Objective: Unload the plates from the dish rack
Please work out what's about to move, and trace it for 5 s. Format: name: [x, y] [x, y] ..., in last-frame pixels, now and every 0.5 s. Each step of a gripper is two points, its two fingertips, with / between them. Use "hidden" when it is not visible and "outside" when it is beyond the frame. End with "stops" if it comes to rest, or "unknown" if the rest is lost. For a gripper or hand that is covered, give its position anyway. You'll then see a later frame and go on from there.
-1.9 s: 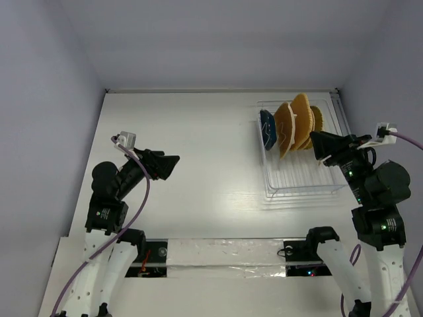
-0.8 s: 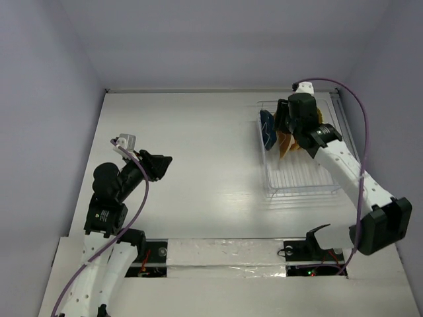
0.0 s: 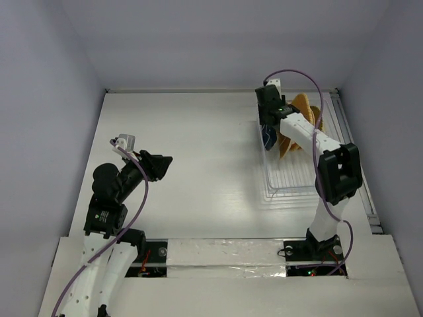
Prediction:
dark blue leaf-shaped plate: [268, 129] [269, 129] [270, 125] [255, 120] [209, 137] [178, 150] [166, 148] [161, 149] stops
right gripper: [263, 124]/[274, 123] [266, 124]/[274, 122] [268, 122]/[272, 120] [256, 116]/[260, 116] [218, 129]/[220, 132] [190, 141]/[191, 145] [173, 135]/[181, 143] [171, 136]/[183, 147] [221, 106]/[224, 120] [274, 129]/[289, 130] [277, 128]/[290, 128]

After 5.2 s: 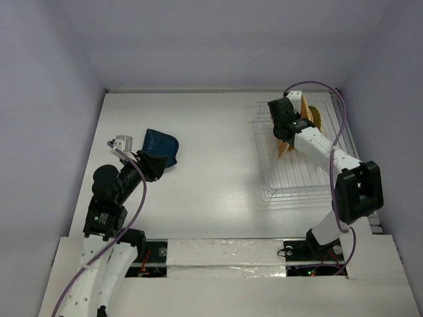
fan-shaped woven plate: [283, 129] [285, 127] [273, 109] [213, 144] [211, 152] stops
square woven plate: [297, 122] [297, 122] [295, 122] [295, 122] [295, 122] [295, 122] [295, 122] [295, 122] [295, 122] [296, 121] [293, 115]
right gripper: [278, 128]/[291, 127] [284, 127]/[289, 126] [278, 120]/[281, 120] [231, 143]/[233, 146] [225, 151]/[227, 155] [222, 154]/[229, 160] [238, 137]/[245, 150] [294, 134]/[303, 142] [295, 135]/[303, 138] stops

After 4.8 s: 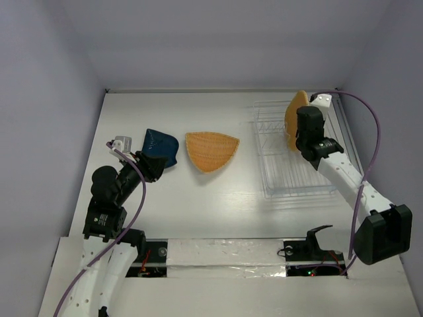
square woven plate: [298, 120] [287, 108] [235, 126] [214, 134] [210, 140] [207, 145] [206, 147] stops
right gripper: [296, 135]/[301, 136] [298, 135]/[301, 137] [252, 138]/[255, 141] [232, 142]/[235, 145] [227, 148]/[230, 151] [224, 150]/[227, 154] [223, 149]/[227, 154] [220, 151]/[235, 162] [216, 152]/[224, 161] [284, 127]/[292, 135] [300, 131]/[309, 137]

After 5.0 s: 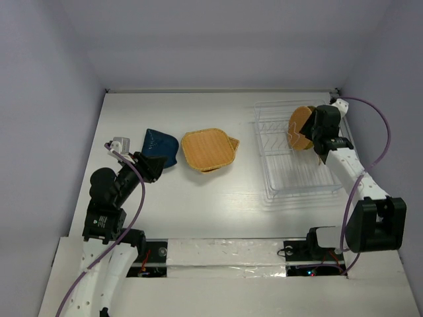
round orange woven plate: [301, 128] [300, 128] [298, 123] [296, 119] [243, 122] [212, 135] [207, 141] [209, 145] [210, 148] stops
right gripper: [300, 131]/[309, 137] [302, 134]/[308, 137] [300, 134]/[304, 136] [297, 133]/[300, 135] [254, 133]/[257, 136] [224, 140]/[227, 143] [217, 147]/[221, 150] [216, 152]/[224, 157] [224, 153]/[232, 160] [277, 133]/[282, 141] [302, 128]/[310, 132]

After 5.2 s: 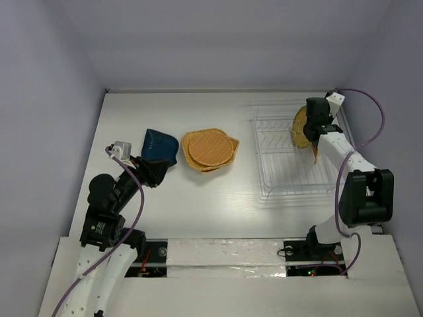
green-rimmed round bamboo plate: [305, 127] [307, 126] hidden [287, 113] [250, 126] [213, 139] [207, 142] stops
left gripper: [170, 160]/[162, 159] [170, 160]/[162, 159] [170, 160]/[162, 159] [170, 160]/[162, 159] [170, 160]/[162, 158] [169, 159]/[161, 158] [169, 159]/[161, 158] [169, 160]/[161, 159] [172, 168]/[164, 165] [173, 174]/[165, 169] [173, 176]/[165, 170]
right gripper: [303, 129]/[311, 131] [298, 131]/[303, 132] [295, 130]/[299, 131] [290, 131]/[293, 133] [258, 135]/[261, 138] [226, 140]/[228, 143] [232, 138]/[236, 146] [277, 135]/[286, 145] [291, 137]/[303, 142] [294, 137]/[308, 139] [295, 135]/[309, 140]

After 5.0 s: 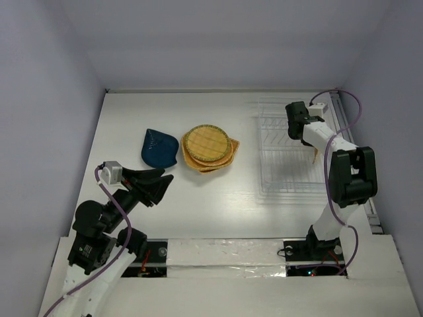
fish-shaped woven plate: [316, 133] [319, 132] [324, 128] [319, 111] [302, 82] [259, 97] [208, 137] stops
left gripper: [173, 176]/[165, 170] [174, 176]/[165, 170] [174, 176]/[165, 170] [175, 176]/[166, 170] [176, 174]/[168, 169] [177, 170]/[168, 166] [176, 164]/[167, 162] [175, 163]/[166, 160] [173, 161]/[164, 159] [169, 158]/[161, 156] [166, 155]/[159, 154]
right gripper: [295, 135]/[309, 140] [299, 134]/[312, 136] [307, 130]/[318, 127] [308, 119]/[314, 116] [298, 103]/[303, 104] [268, 117]/[272, 120] [224, 145]/[227, 147] [221, 144]/[225, 147] [233, 143]/[243, 146] [288, 141]/[297, 141] [338, 139]/[346, 136]

